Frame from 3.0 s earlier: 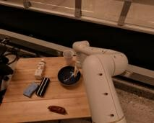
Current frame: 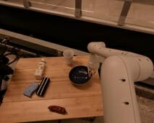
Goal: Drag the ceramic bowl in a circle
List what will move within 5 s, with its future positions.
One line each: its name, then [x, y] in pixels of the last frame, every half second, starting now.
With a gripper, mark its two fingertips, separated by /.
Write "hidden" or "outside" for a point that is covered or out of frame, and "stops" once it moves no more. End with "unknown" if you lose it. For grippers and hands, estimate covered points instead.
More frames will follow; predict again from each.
dark ceramic bowl: [80, 76] [83, 78] [77, 78] [69, 82] [62, 84] [64, 75] [64, 74] [65, 73] [68, 73] stops
robot's right gripper: [91, 78]/[92, 78] [93, 80]/[94, 80] [87, 79]/[88, 79] [81, 82]/[82, 82] [72, 79]/[73, 79] [74, 71]/[75, 71] [71, 71]/[78, 70] [70, 70]/[80, 69] [83, 69]/[84, 69] [87, 71]/[89, 71] [73, 71]/[83, 71]

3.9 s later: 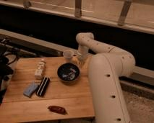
dark ceramic bowl: [68, 73] [68, 73] [68, 73] [68, 73] [68, 73] [68, 73] [68, 73] [68, 73] [70, 73] [72, 73] [79, 70]
robot's right gripper: [79, 69]/[82, 68] [88, 70]/[89, 70] [77, 71]/[86, 71] [68, 72]/[80, 71] [71, 71]/[82, 70] [72, 73]/[83, 73] [73, 74]/[88, 74] [75, 75]/[84, 75] [79, 76]/[80, 76] [82, 71]/[83, 71] [89, 67]/[90, 67]

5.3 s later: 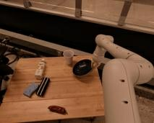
dark ceramic bowl: [83, 69] [79, 71] [75, 73] [72, 75] [68, 78] [64, 80] [62, 78] [64, 71] [64, 70] [65, 71] [73, 72]
robot's right gripper: [93, 69]/[93, 69] [96, 72]/[97, 72] [88, 74]/[89, 74] [85, 76]/[86, 76] [82, 77]/[83, 77] [74, 80]/[75, 80] [72, 74]/[73, 74] [74, 67]/[76, 67] [72, 69]/[77, 68] [73, 70]/[76, 69] [82, 70]/[84, 70]

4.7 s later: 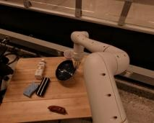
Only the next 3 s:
dark ceramic bowl: [66, 71] [78, 72] [85, 74] [80, 76] [75, 77] [70, 77] [67, 78]
robot's right gripper: [75, 69]/[78, 69] [88, 72]/[91, 72] [96, 74]/[99, 75] [89, 75]/[92, 75] [85, 77]/[88, 76] [79, 76]/[82, 76] [72, 76]/[84, 74]

